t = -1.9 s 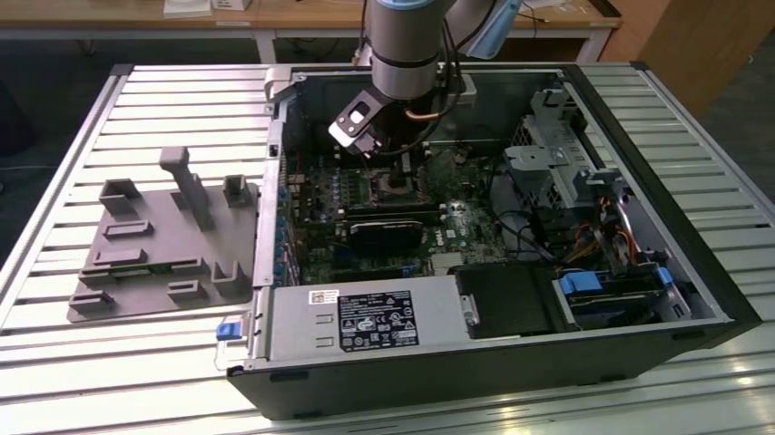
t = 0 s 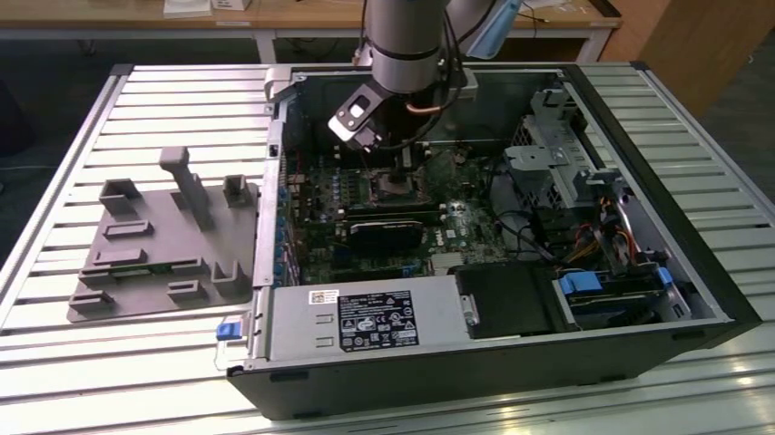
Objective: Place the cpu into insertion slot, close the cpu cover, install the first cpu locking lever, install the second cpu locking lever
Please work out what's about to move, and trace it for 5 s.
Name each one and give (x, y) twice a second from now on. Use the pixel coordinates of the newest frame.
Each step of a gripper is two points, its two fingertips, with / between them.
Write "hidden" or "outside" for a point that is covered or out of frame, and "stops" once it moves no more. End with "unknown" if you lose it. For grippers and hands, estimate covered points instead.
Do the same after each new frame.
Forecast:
gripper: (398, 186)/(398, 186) (398, 181)/(398, 181) (399, 175)/(399, 175) (400, 170)/(400, 170) (400, 166)/(400, 166) (400, 165)/(400, 164) (400, 165)/(400, 165) (400, 165)/(400, 165) (402, 165)/(402, 165) (407, 165)/(407, 164) (414, 164)/(413, 164)

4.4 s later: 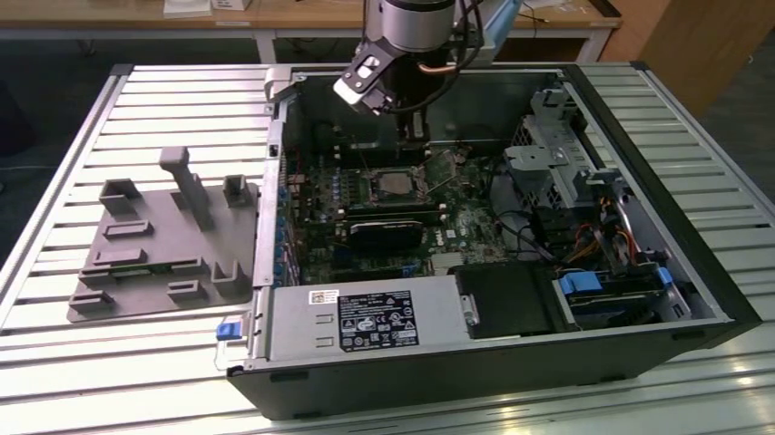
gripper: (406, 165)/(406, 164) (412, 164)/(412, 164) (421, 164)/(420, 164) (432, 163)/(432, 163) (443, 163)/(443, 162) (456, 162)/(456, 162) (464, 162)/(464, 162) (466, 164)/(466, 164) (467, 168)/(467, 167) stops

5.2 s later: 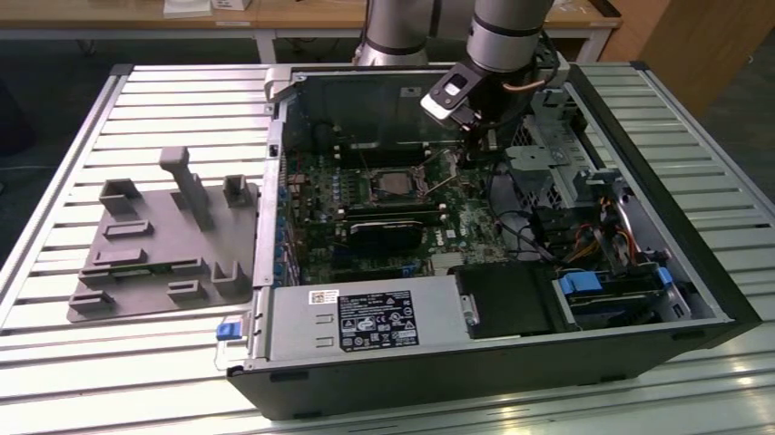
metal CPU socket cover: (437, 172) (437, 172) (436, 171) (435, 169) (435, 169) (433, 169) (430, 168) (427, 168) (424, 167) stops
gripper: (464, 173)/(464, 172) (463, 173)/(463, 173) (457, 173)/(457, 173) (451, 173)/(451, 173) (451, 173)/(451, 173) (449, 173)/(449, 173) (445, 174)/(445, 173) (440, 174)/(440, 174) (436, 174)/(436, 174) stops

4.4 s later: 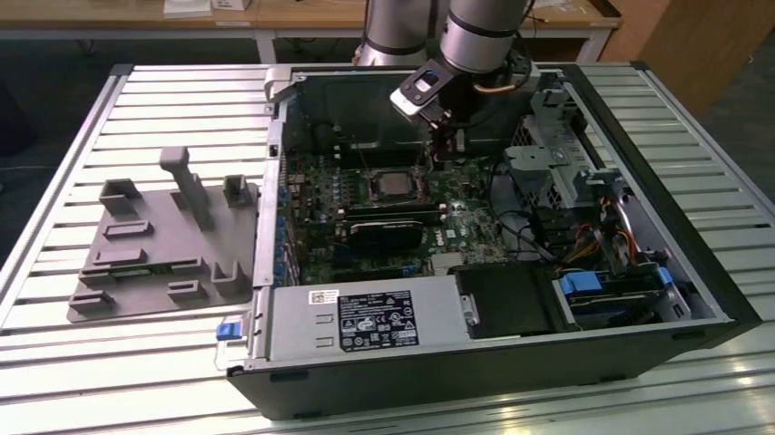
metal CPU socket cover: (421, 167) (418, 168) (415, 168) (412, 169) (409, 170) (406, 171) (403, 173) (401, 176) stops
gripper: (433, 174)/(433, 174) (430, 175)/(430, 174) (427, 175)/(427, 175) (424, 175)/(424, 175) (422, 175)/(422, 175) (420, 176)/(420, 175) (417, 176)/(417, 176) (411, 177)/(411, 177) (407, 179)/(407, 178) (402, 180)/(402, 180) (398, 182)/(398, 181)

